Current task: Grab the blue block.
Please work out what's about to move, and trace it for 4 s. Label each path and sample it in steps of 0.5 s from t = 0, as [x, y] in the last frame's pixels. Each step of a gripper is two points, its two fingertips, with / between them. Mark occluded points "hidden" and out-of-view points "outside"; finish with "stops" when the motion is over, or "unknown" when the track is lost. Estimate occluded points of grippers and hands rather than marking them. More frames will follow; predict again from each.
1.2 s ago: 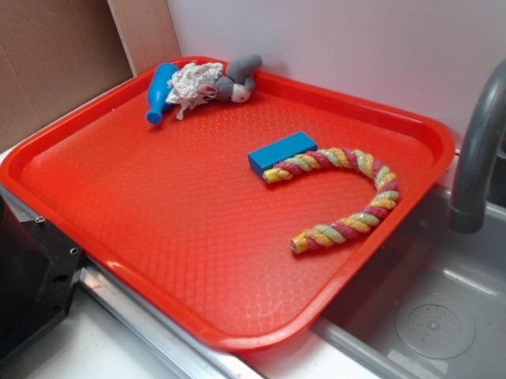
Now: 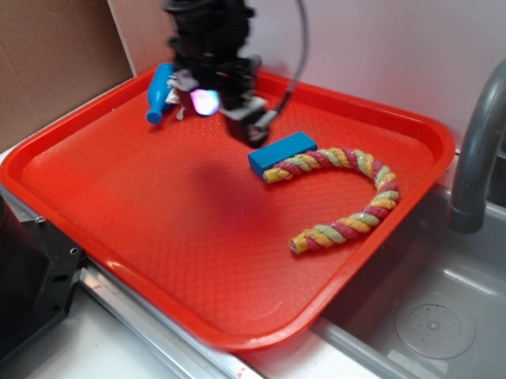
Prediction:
blue rectangular block: [282, 154] [282, 154] [281, 154] [265, 154] [228, 154] [227, 152] [226, 151] [130, 61] [73, 6]
multicolored twisted rope: [342, 197] [342, 197] [342, 197] [337, 198] [324, 201] stops
robot's right gripper: [203, 107]/[244, 126] [244, 124]/[282, 148] [256, 128]/[291, 152] [238, 128]/[271, 151] [192, 136]/[220, 162] [218, 139]/[235, 168] [223, 146]/[234, 172] [127, 73]/[154, 91] outside

